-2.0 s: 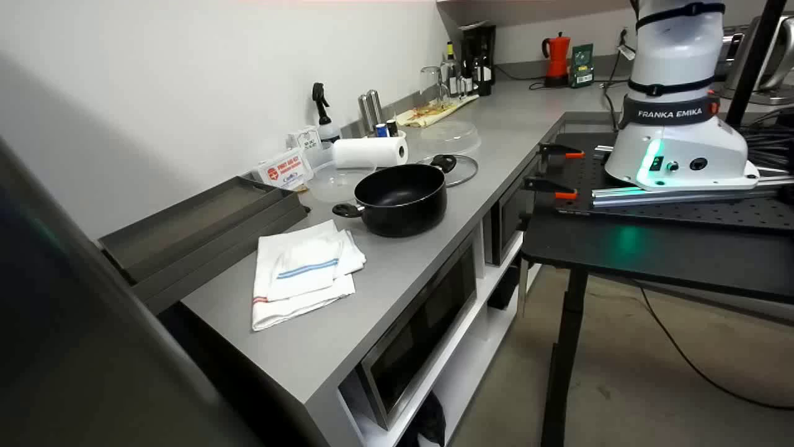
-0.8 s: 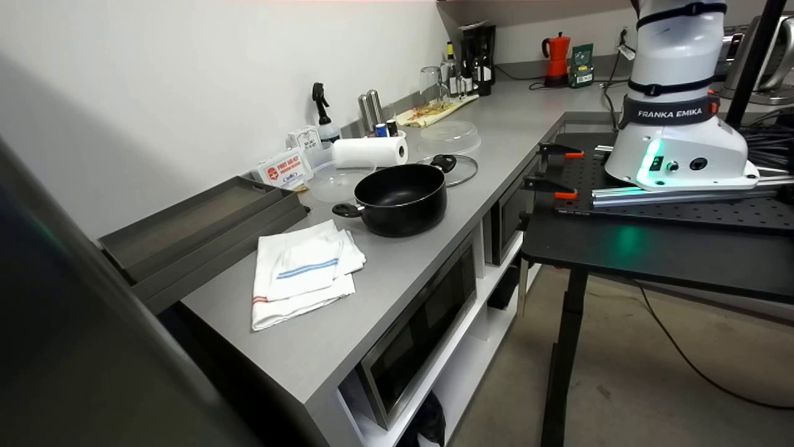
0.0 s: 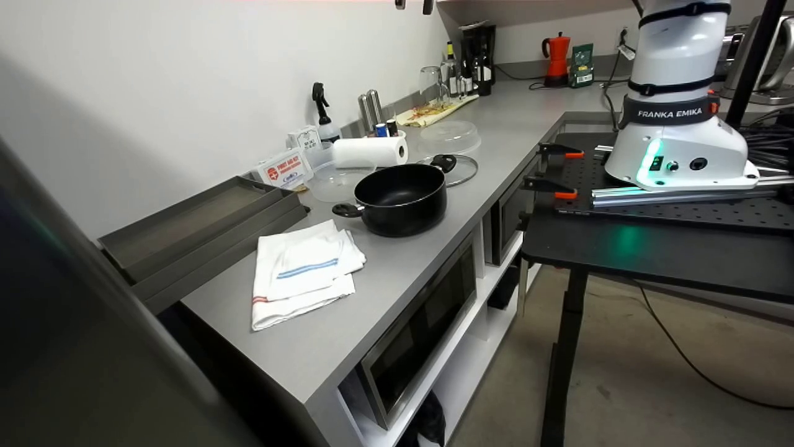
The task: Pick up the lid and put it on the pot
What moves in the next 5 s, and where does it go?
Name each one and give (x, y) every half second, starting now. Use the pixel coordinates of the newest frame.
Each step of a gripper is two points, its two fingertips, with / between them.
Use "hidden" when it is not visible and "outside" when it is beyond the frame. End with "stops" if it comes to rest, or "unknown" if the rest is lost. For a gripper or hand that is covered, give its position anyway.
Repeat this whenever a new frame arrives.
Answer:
gripper: (426, 15)/(401, 11) (422, 26)/(393, 24) (424, 41)/(395, 41) (430, 55)/(401, 57) (432, 71)/(404, 74) (430, 83)/(403, 86) (432, 85)/(404, 86) (438, 92)/(411, 93) (443, 105)/(417, 108) (443, 118)/(417, 120) (442, 128)/(417, 130)

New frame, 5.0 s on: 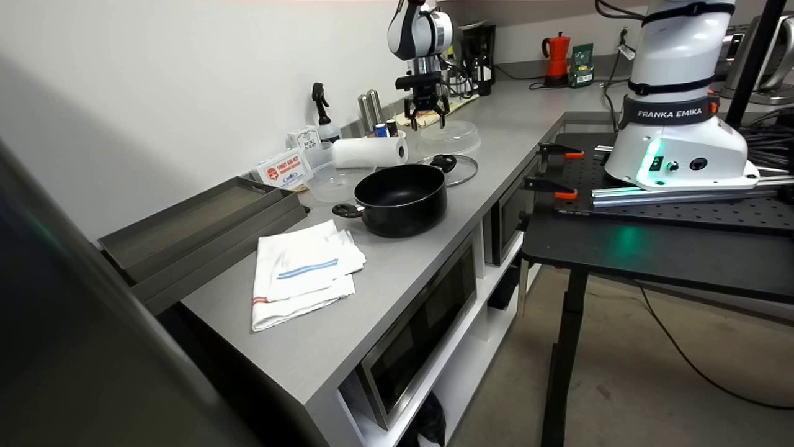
glass lid with black knob: (444, 171) (444, 171) (444, 171) (444, 171) (444, 171) (443, 171) (442, 168) (439, 154) (435, 138) (423, 110) (410, 83)
gripper: (442, 128)/(417, 130) (445, 139)/(422, 142) (447, 147)/(424, 149) (447, 152)/(424, 153) (454, 159)/(431, 159) (451, 161)/(433, 161) (446, 161)/(434, 161) (445, 153)/(432, 152) (443, 130)/(430, 128) (433, 97)/(419, 95) (418, 68)/(403, 67)

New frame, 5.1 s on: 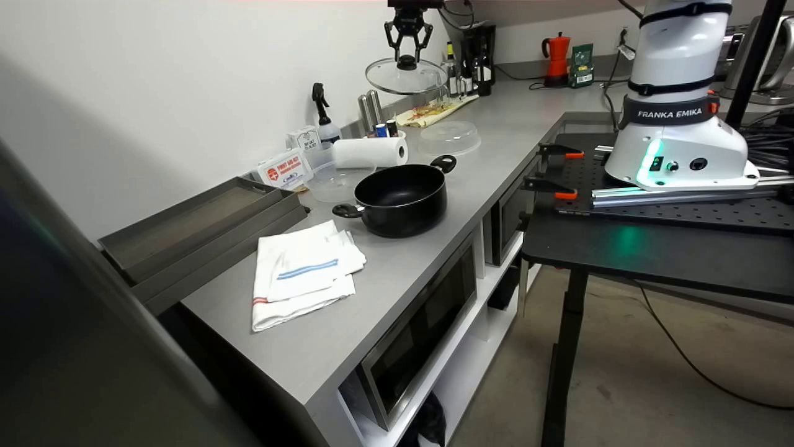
glass lid with black knob: (407, 76) (391, 72) (382, 80) (377, 93) (377, 117) (374, 133) (377, 147) (383, 159) (392, 170) (398, 178) (396, 181)
gripper: (414, 63)/(399, 63) (398, 55)/(382, 56) (385, 60)/(369, 63) (382, 78)/(367, 82) (382, 101)/(367, 106) (378, 118)/(363, 123) (381, 131)/(366, 136) (386, 143)/(372, 150) (393, 154)/(381, 161) (398, 161)/(386, 169) (395, 164)/(383, 172)

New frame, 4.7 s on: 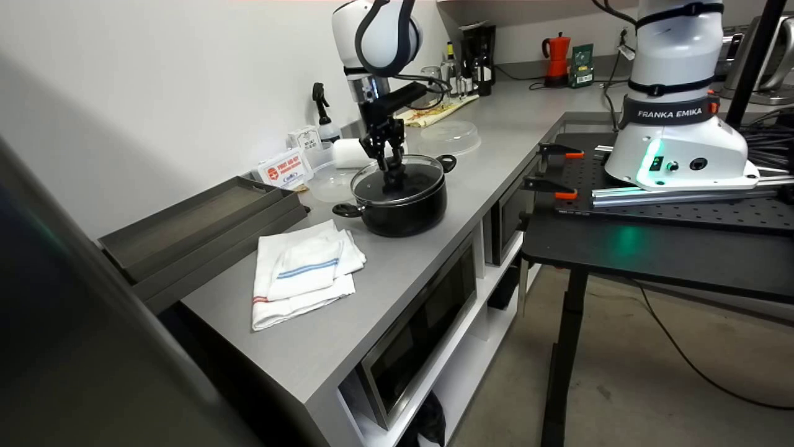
gripper: (397, 162)/(385, 171) (395, 164)/(383, 172) (396, 164)/(384, 171) (399, 165)/(388, 173) (400, 165)/(388, 173) (400, 165)/(388, 173) (400, 166)/(388, 174) (399, 167)/(388, 175) (401, 161)/(382, 173) (401, 158)/(379, 172) (394, 145)/(371, 158)

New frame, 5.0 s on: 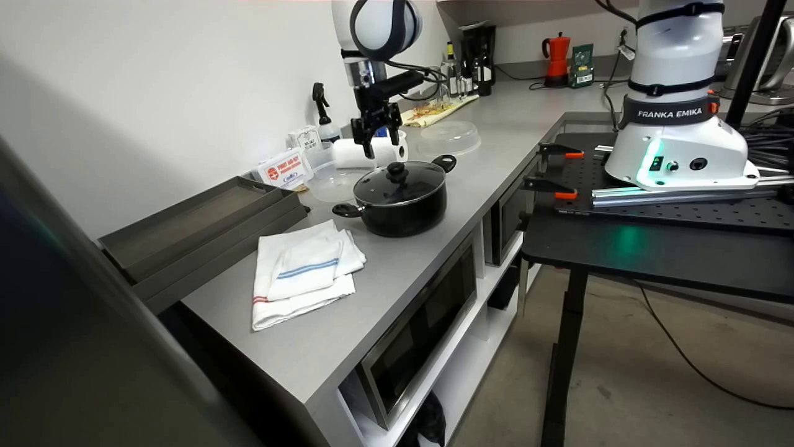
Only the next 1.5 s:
gripper: (394, 145)/(371, 158) (389, 110)/(364, 120) (403, 82)/(377, 90) (423, 68)/(396, 75)

